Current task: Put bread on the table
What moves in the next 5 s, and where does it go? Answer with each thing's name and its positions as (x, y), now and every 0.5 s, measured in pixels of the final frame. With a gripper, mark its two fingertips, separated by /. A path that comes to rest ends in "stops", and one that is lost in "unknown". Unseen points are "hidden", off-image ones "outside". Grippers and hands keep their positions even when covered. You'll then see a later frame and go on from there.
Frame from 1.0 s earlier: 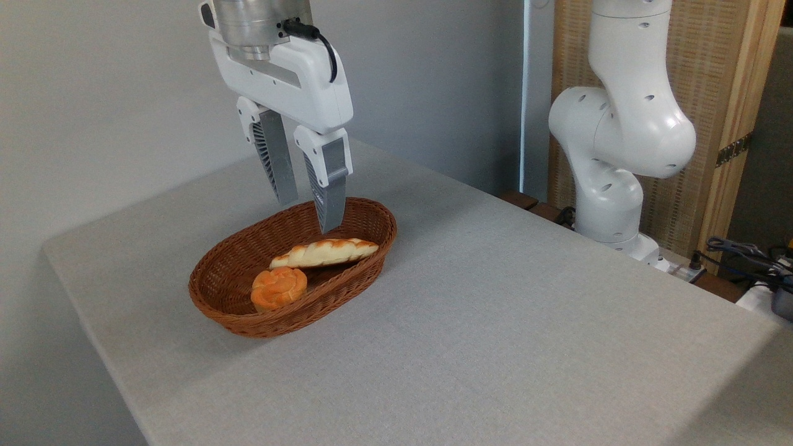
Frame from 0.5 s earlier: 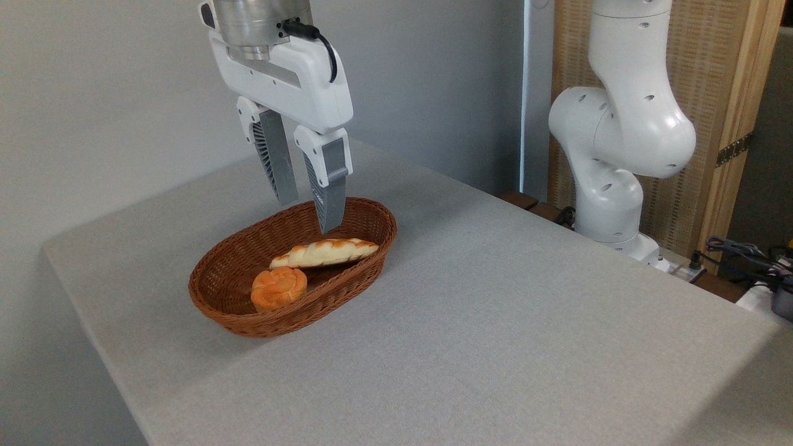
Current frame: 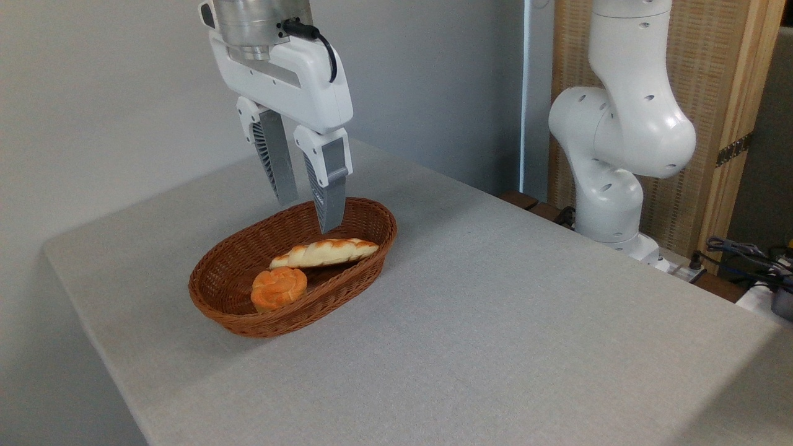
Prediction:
long braided bread loaf: (325, 253) (325, 253) (325, 253) (325, 253) (325, 254) (325, 254) (325, 252) (320, 249) (313, 245) (305, 234) (318, 269)
robot gripper: (287, 203)/(331, 230) (296, 206)/(338, 232) (311, 212)/(346, 238) (316, 218)/(340, 246) (318, 229)/(338, 258) (322, 241)/(335, 261) (325, 245)/(333, 257) (322, 241)/(328, 252) (316, 234)/(321, 245) (309, 223)/(315, 233) (321, 253)/(333, 265)

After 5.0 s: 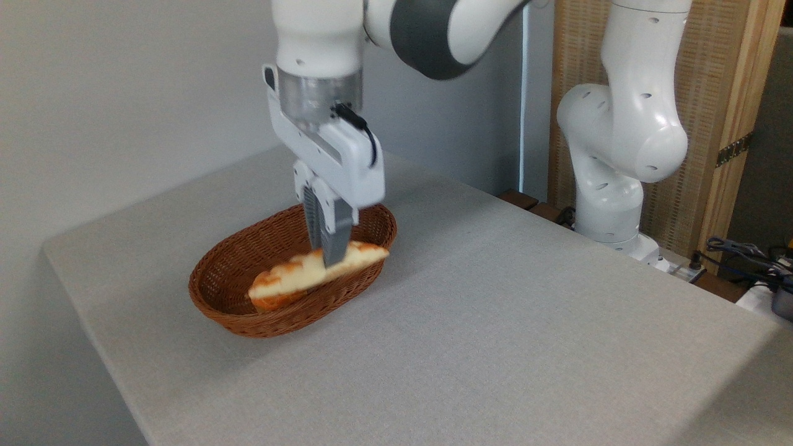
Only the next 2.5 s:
long braided bread loaf: (318, 269) (359, 333) (379, 356) (379, 383) stops
robot gripper: (321, 253)/(333, 265) (361, 315)/(375, 330) (357, 315)/(388, 344) (352, 311)/(393, 351) (315, 254)/(359, 286) (292, 219)/(338, 248)

